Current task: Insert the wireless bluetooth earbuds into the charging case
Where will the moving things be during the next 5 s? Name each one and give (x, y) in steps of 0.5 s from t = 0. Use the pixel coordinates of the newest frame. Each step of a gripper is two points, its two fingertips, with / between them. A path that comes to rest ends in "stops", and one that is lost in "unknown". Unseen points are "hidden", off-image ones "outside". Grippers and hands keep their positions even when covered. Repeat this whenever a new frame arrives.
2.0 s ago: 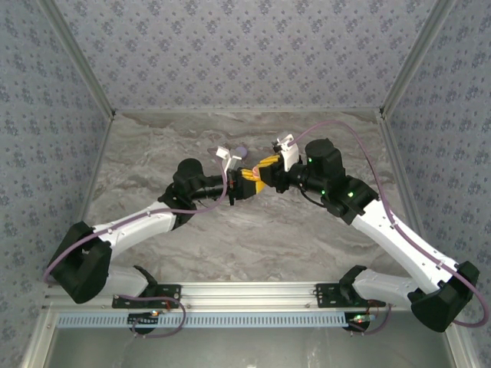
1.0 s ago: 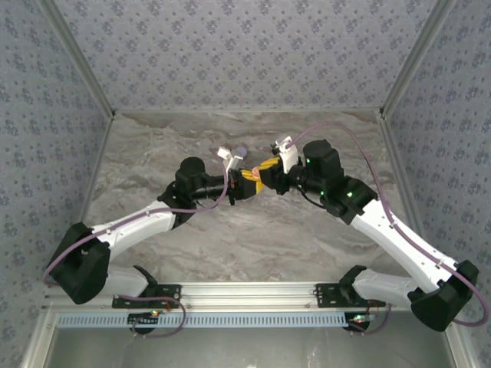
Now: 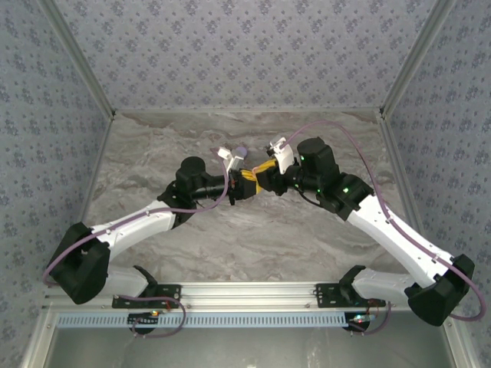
pink charging case: (259, 173) (258, 173) (258, 172) (259, 171) (260, 173) (259, 176) (259, 176) (259, 176) (259, 176) (253, 174) (242, 175)
pink earbud: (257, 171) (257, 171) (256, 172) (256, 172) (257, 174) (256, 177) (256, 177) (255, 176) (255, 177) (251, 175) (240, 176)
robot's left gripper: (262, 180)/(264, 182) (262, 180)/(263, 183) (260, 179)/(262, 182) (259, 176)/(262, 179) (262, 180)/(264, 183) (261, 182)/(263, 186) (261, 182)/(263, 186) (260, 182)/(263, 185) (261, 183)/(263, 186) (255, 179)/(258, 182) (230, 178)/(233, 180)
robot's right gripper: (255, 174)/(260, 169) (253, 175)/(261, 168) (256, 172)/(265, 166) (269, 167)/(273, 165) (265, 171)/(269, 169) (263, 173)/(268, 171) (264, 172)/(270, 169) (264, 172)/(270, 169) (262, 173)/(268, 170) (279, 161)/(287, 159) (259, 180)/(268, 179)

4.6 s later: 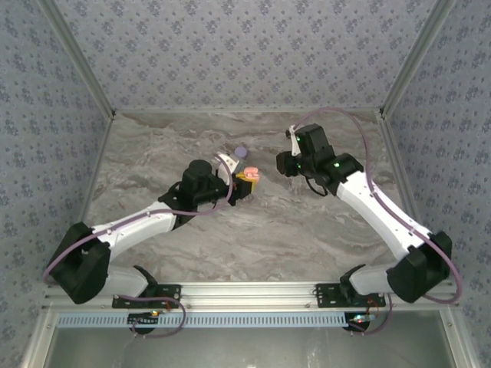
pink charging case: (252, 174) (240, 175) (229, 176) (220, 176) stops
pink earbud: (249, 175) (238, 176) (227, 177) (218, 178) stops
robot's left gripper: (251, 179)/(254, 181) (227, 180)/(230, 182) (220, 181)/(224, 184) stops
robot's right gripper: (279, 161)/(288, 160) (254, 182)/(263, 181) (240, 188)/(250, 187) (238, 188)/(247, 187) (242, 189)/(248, 188) (256, 198)/(262, 196) (257, 202)/(265, 198) (247, 191)/(256, 187) (247, 192)/(256, 189) stops

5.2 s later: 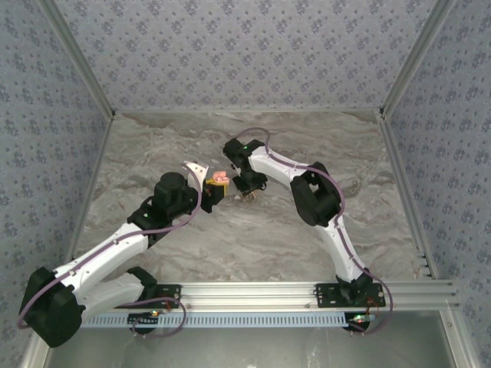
pink charging case: (221, 178) (221, 179) (228, 184) (236, 183) (244, 182) (245, 183) (232, 181) (223, 182) stops
pink earbud: (219, 179) (219, 179) (226, 184) (234, 183) (242, 182) (243, 183) (231, 182) (221, 183) stops
pink earbud: (251, 195) (253, 195) (276, 195) hidden hidden (262, 219) stops
robot's left gripper: (221, 183)/(225, 185) (222, 184)/(225, 186) (228, 189)/(232, 191) (236, 191)/(240, 192) (243, 185)/(247, 187) (247, 186)/(250, 188) (232, 187)/(236, 188) (221, 188)/(225, 189) stops
robot's right gripper: (248, 193)/(253, 190) (251, 192)/(256, 190) (270, 192)/(275, 192) (272, 186)/(277, 186) (271, 170)/(276, 170) (266, 163)/(272, 162) (264, 196)/(272, 194) (256, 210)/(266, 206) (257, 216)/(267, 214) (257, 218)/(265, 215) (257, 221)/(265, 218)

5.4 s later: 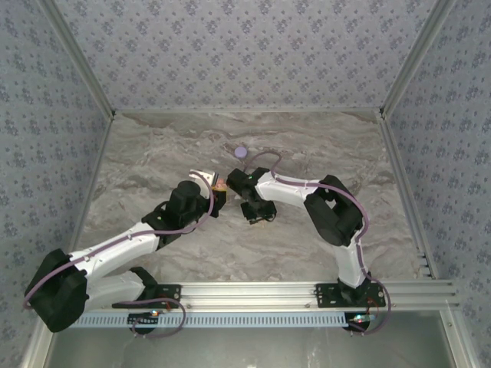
pink charging case: (221, 185) (221, 185) (221, 185) (221, 185) (222, 186) (226, 191) (229, 195) (241, 196) (254, 193) (258, 189) (259, 187)
pink earbud: (219, 186) (219, 186) (219, 186) (219, 186) (220, 187) (224, 191) (228, 196) (239, 197) (251, 193) (256, 189) (257, 187)
pink earbud: (262, 223) (262, 224) (276, 215) (281, 214) (281, 214) (283, 212) (284, 211) hidden hidden hidden hidden
robot's left gripper: (220, 190)/(224, 191) (220, 190)/(224, 191) (220, 190)/(224, 191) (220, 190)/(224, 191) (220, 190)/(224, 191) (220, 190)/(224, 192) (226, 199)/(230, 200) (240, 203)/(244, 205) (254, 199)/(257, 201) (259, 193)/(262, 195) (261, 193)/(264, 195)
robot's right gripper: (257, 221)/(264, 219) (258, 220)/(263, 218) (274, 209)/(279, 207) (275, 211)/(283, 207) (276, 211)/(282, 209) (276, 210)/(281, 209) (281, 207)/(285, 206) (275, 193)/(280, 193) (266, 178)/(271, 177) (264, 176)/(269, 175) (261, 177)/(265, 175)

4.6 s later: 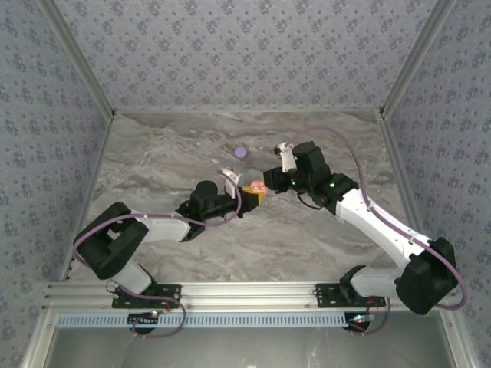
robot's right gripper: (264, 176)/(269, 175) (260, 177)/(265, 176) (260, 177)/(265, 176) (260, 178)/(265, 176) (260, 178)/(264, 176) (259, 179)/(264, 177) (259, 179)/(264, 177) (259, 181)/(264, 179) (259, 181)/(264, 179) (257, 184)/(263, 181) (255, 185)/(265, 180)

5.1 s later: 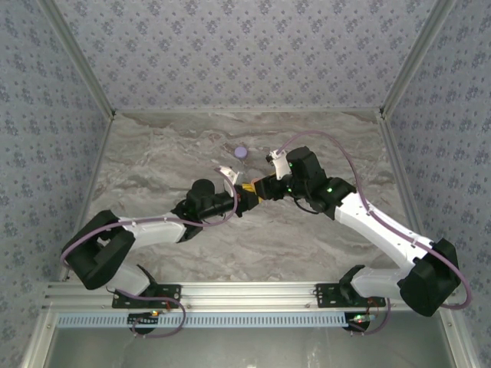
pink charging case: (258, 185) (255, 184) (255, 184) (254, 183) (254, 183) (256, 184) (259, 187) (266, 192) (267, 196) (264, 190) (253, 179)
pink earbud: hidden hidden hidden hidden (258, 185) (260, 186) (263, 188) (269, 193) hidden hidden hidden
robot's left gripper: (260, 190)/(263, 192) (258, 189)/(261, 191) (257, 188)/(259, 191) (255, 188)/(257, 191) (255, 188)/(258, 191) (256, 189)/(259, 192) (259, 192)/(261, 195) (267, 197)/(268, 201) (268, 198)/(269, 201) (268, 189)/(270, 192) (253, 178)/(256, 178)
robot's right gripper: (255, 185)/(265, 180) (256, 184)/(267, 179) (259, 185)/(269, 181) (261, 185)/(271, 181) (265, 185)/(276, 180) (269, 184)/(281, 180) (282, 178)/(289, 177) (275, 181)/(277, 181) (269, 183)/(271, 182) (276, 180)/(280, 179) (289, 179)/(294, 178)

